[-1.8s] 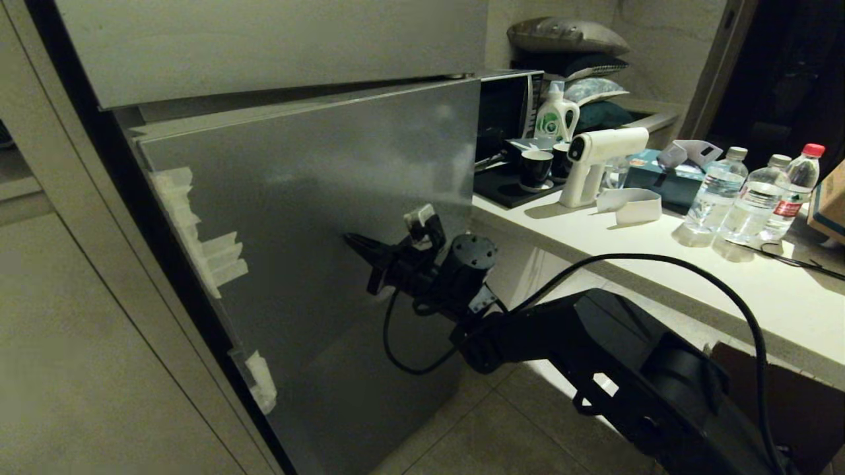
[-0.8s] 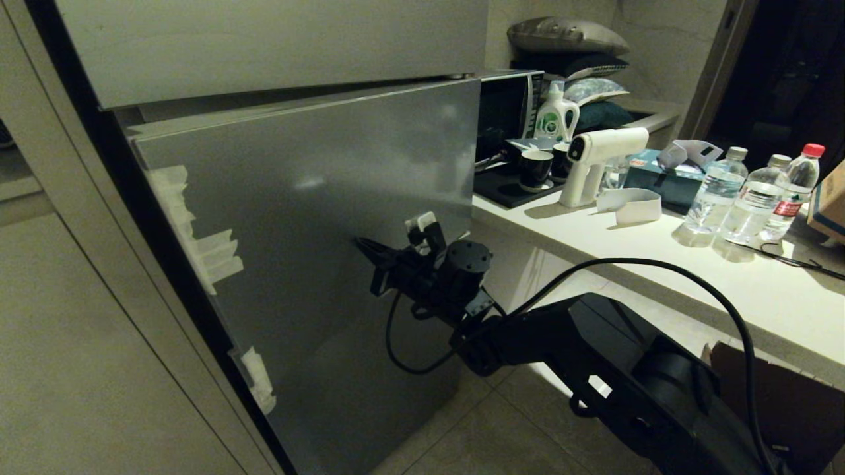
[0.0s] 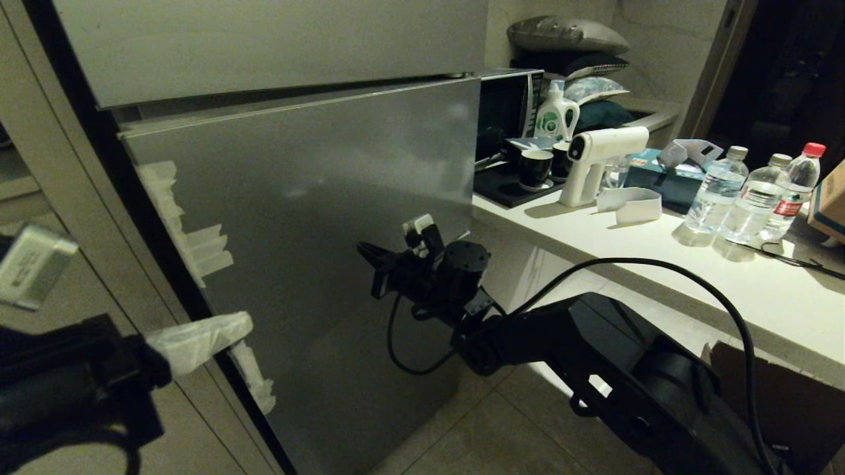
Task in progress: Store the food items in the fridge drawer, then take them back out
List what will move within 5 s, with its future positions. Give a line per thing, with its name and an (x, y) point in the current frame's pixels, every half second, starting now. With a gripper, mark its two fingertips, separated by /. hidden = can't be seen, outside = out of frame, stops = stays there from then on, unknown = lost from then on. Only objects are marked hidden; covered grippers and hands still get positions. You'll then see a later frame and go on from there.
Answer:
robot's left gripper: (238, 304)/(240, 305) (221, 223)/(224, 223) (192, 196)/(195, 195) (67, 238)/(71, 238) outside outside outside stops
robot's right gripper: (342, 233)/(344, 232) (344, 230)/(345, 230) (341, 238)/(342, 237) (388, 230)/(389, 229) (770, 124)/(772, 124) outside outside outside outside stops

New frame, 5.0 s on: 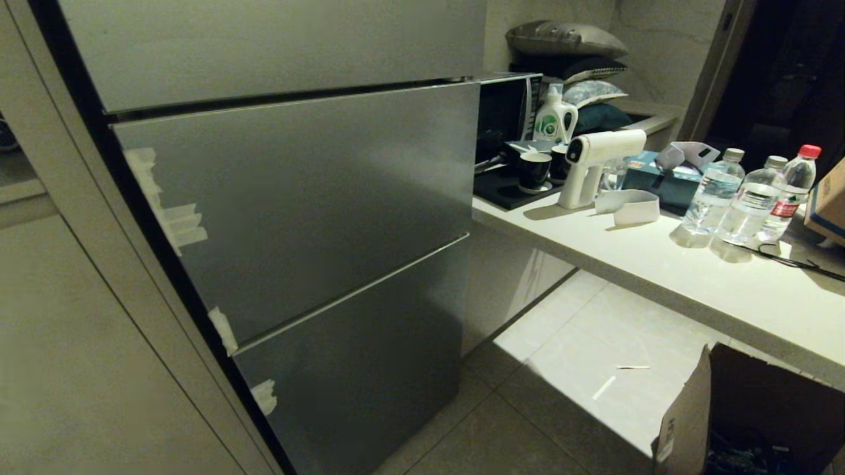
silver fridge door: (323, 195) (323, 195) (323, 195) (323, 195) (323, 195) (323, 195) (325, 198) (328, 201) (336, 210) (408, 220) (546, 225)
robot's left gripper: outside outside (67, 264)/(70, 263) (117, 224)/(119, 223) (131, 210)/(132, 209) (154, 214)/(155, 212) (170, 216)/(172, 215) (177, 230)/(178, 229) (187, 246)/(188, 244) (236, 296)/(237, 295) (167, 394)/(169, 394)

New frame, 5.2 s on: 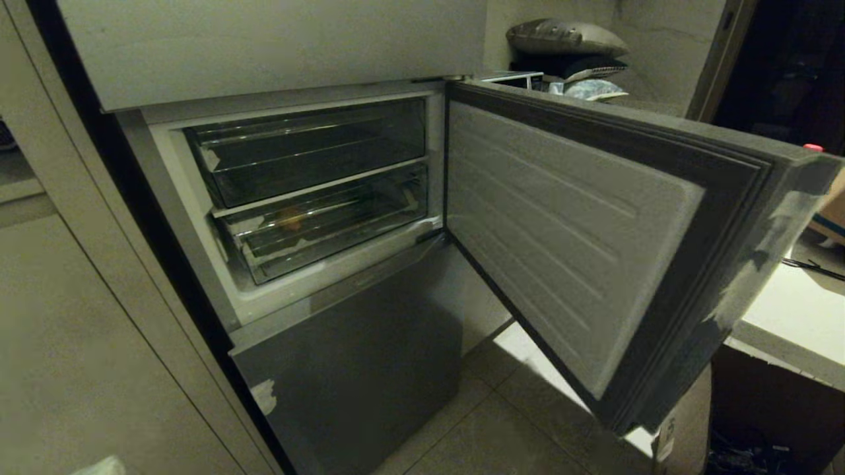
silver fridge door: (601, 227) (612, 222) (624, 217) (649, 217) (722, 231) (807, 255) (836, 276) stops
clear plastic drawer: (327, 219) (327, 219) (327, 219) (351, 217) (443, 214) (572, 218) (657, 228) stops
brown potato: (291, 219) (291, 219) (291, 219) (313, 216) (400, 210) (514, 210) (584, 215) stops
green bell pepper: (358, 199) (358, 199) (358, 199) (379, 198) (466, 199) (586, 206) (667, 214) stops
robot's left gripper: (106, 436)/(108, 436) outside outside stops
robot's right gripper: outside outside outside outside outside outside outside outside outside outside (720, 307)/(747, 305)

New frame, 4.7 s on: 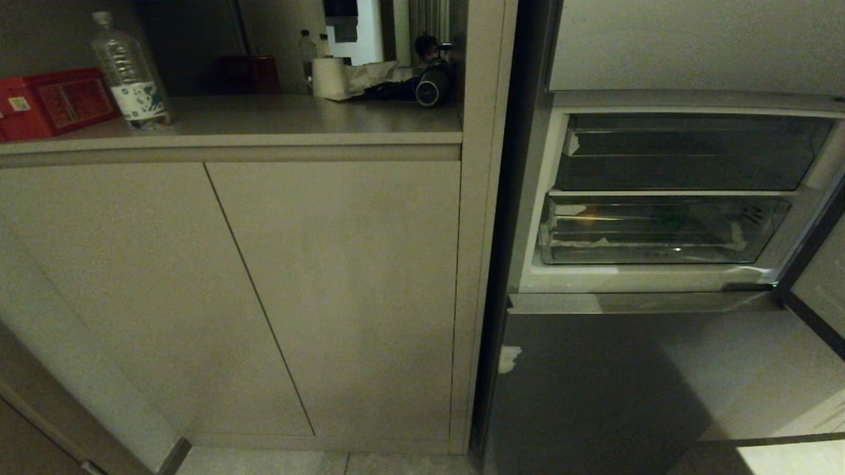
robot's right gripper: outside (647, 277)/(683, 274) (587, 240)/(634, 237) (552, 236)/(600, 233) (546, 239)/(595, 236) (537, 221)/(588, 219) (535, 215)/(586, 214) (533, 209)/(585, 209) (532, 208)/(583, 208) (534, 209)/(577, 209) (541, 203)/(543, 203)

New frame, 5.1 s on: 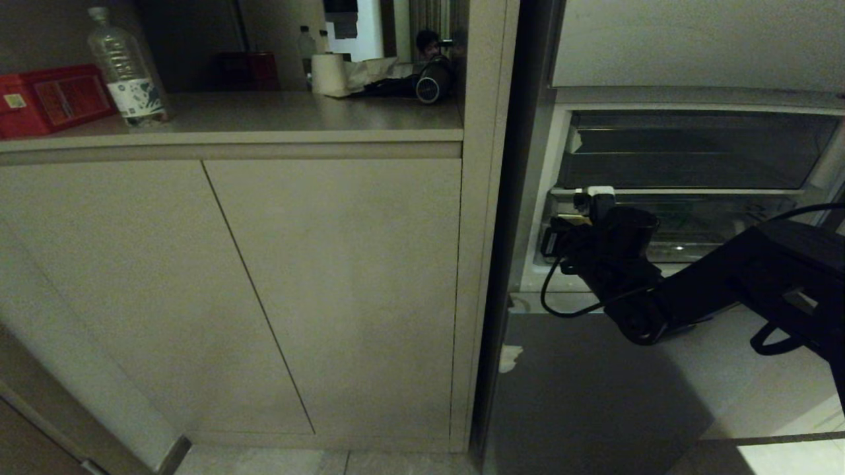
clear plastic drawer: (661, 228) (664, 231) (668, 236) (672, 241) (676, 245) (676, 245) (677, 246) (681, 249) (692, 262) (701, 272) (712, 284)
brown potato: (589, 215) (591, 218) (596, 222) (601, 227) (605, 231) (605, 231) (605, 231) (610, 236) (620, 247) (629, 256) (639, 268)
green bell pepper: (672, 214) (676, 216) (685, 221) (694, 226) (702, 231) (702, 231) (703, 231) (709, 236) (728, 247) (742, 256) (757, 268)
robot's right gripper: (540, 203)/(542, 203) (540, 207)/(541, 206) (544, 225)/(545, 225) (549, 246)/(586, 245) (611, 203)/(673, 208) (632, 179)/(699, 183) (612, 201)/(674, 202) (619, 210)/(681, 209) (634, 228)/(700, 227) (647, 242)/(717, 241) (655, 261)/(726, 263)

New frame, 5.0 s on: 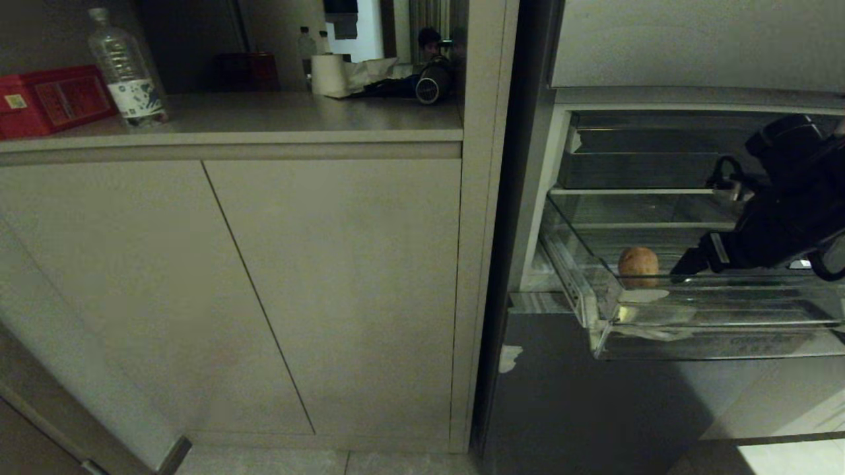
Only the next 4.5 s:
brown potato: (639, 268) (642, 272) (642, 272) (642, 272) (642, 272) (642, 272) (642, 272) (642, 272) (642, 272) (657, 258)
robot's right gripper: (655, 261)/(726, 263) (660, 255)/(732, 258) (625, 232)/(686, 236) (599, 238)/(654, 240) (597, 244)/(652, 245) (595, 246)/(649, 248) (594, 250)/(647, 252) (595, 252)/(648, 254) (604, 253)/(639, 254) (616, 240)/(650, 240)

